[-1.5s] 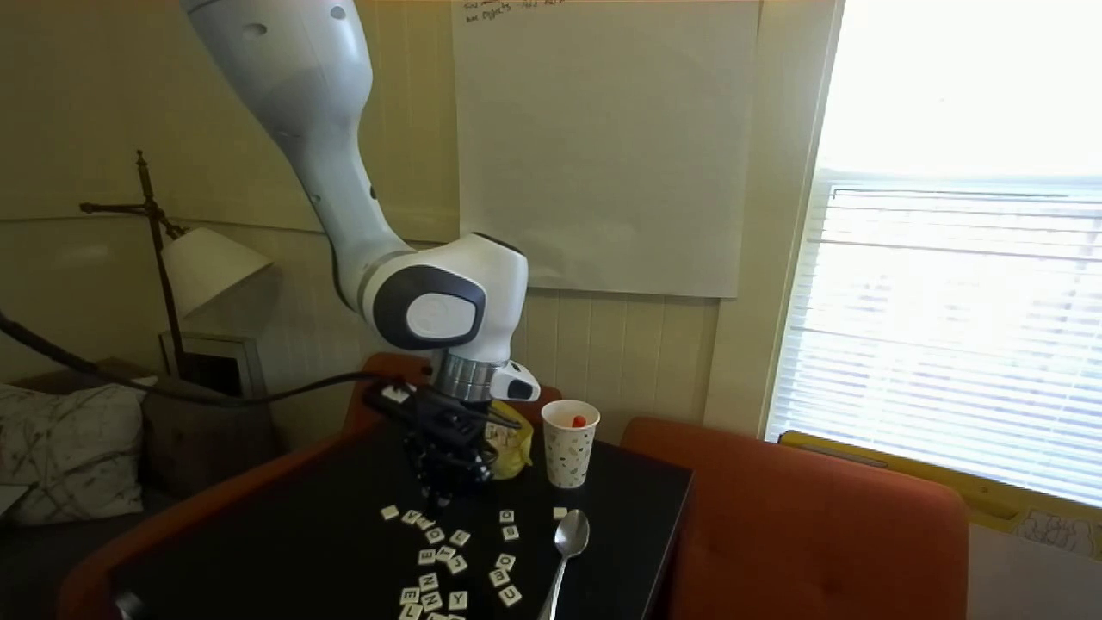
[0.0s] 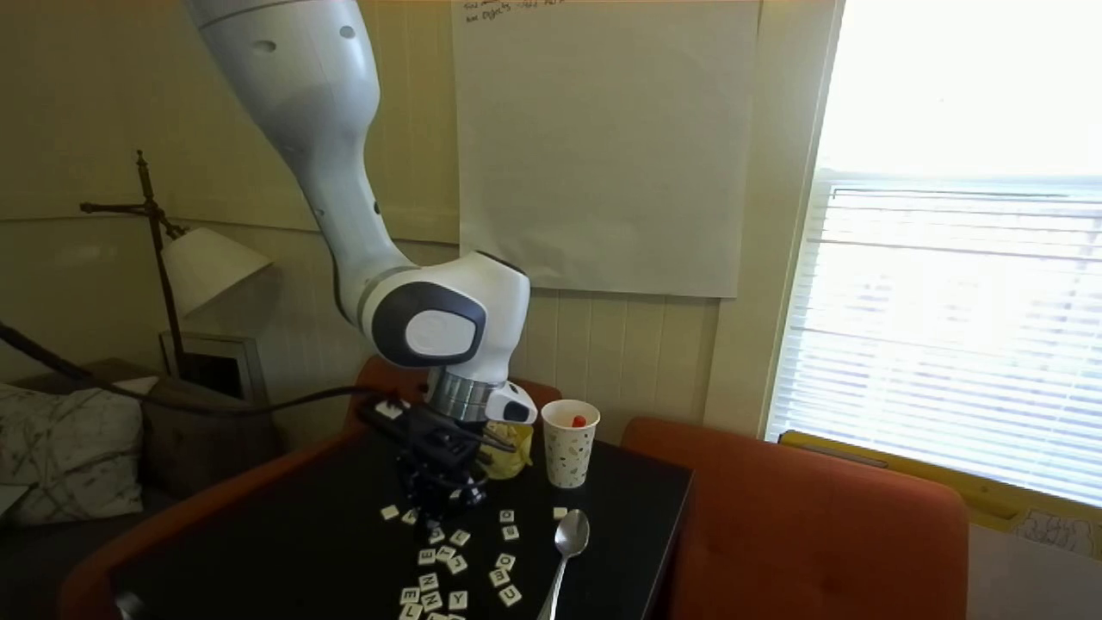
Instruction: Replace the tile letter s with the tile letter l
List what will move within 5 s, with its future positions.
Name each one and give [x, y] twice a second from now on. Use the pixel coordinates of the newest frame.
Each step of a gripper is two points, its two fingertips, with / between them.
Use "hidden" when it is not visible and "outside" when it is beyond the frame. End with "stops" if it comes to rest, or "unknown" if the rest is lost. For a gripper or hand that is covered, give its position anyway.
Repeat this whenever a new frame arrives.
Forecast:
gripper: [423, 540]/[423, 540] [426, 540]/[425, 539] [435, 536]/[434, 536] [434, 538]/[434, 538] [436, 534]/[436, 534] [444, 531]/[444, 531] stops

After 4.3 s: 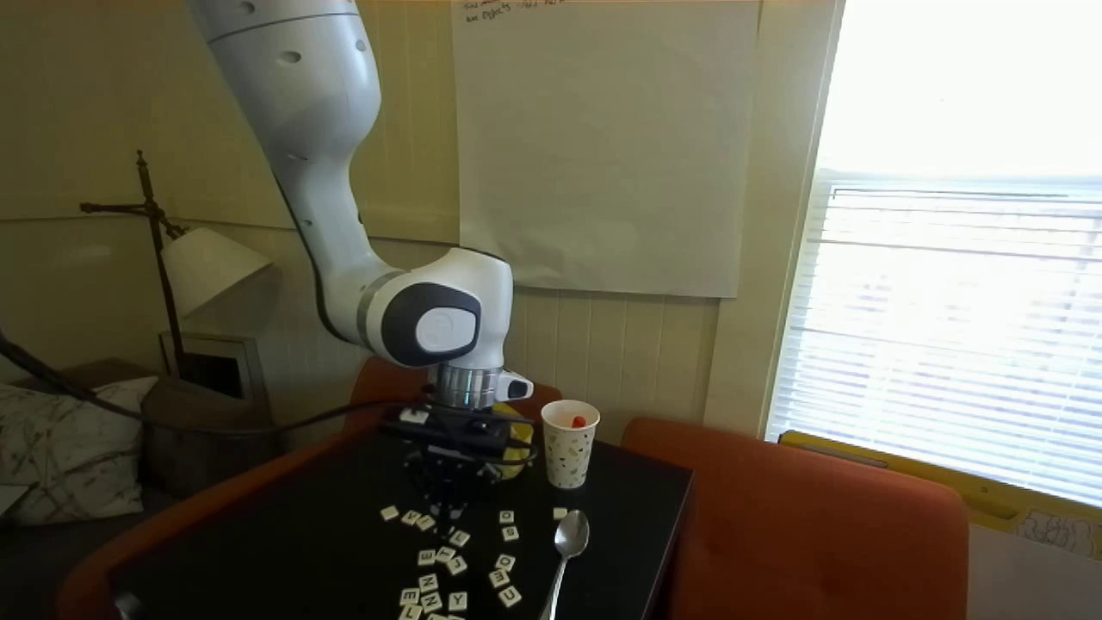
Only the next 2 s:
gripper: [446, 532]/[445, 532] [446, 532]/[446, 532] [437, 500]/[437, 500] [436, 491]/[435, 490] [443, 494]/[409, 480]

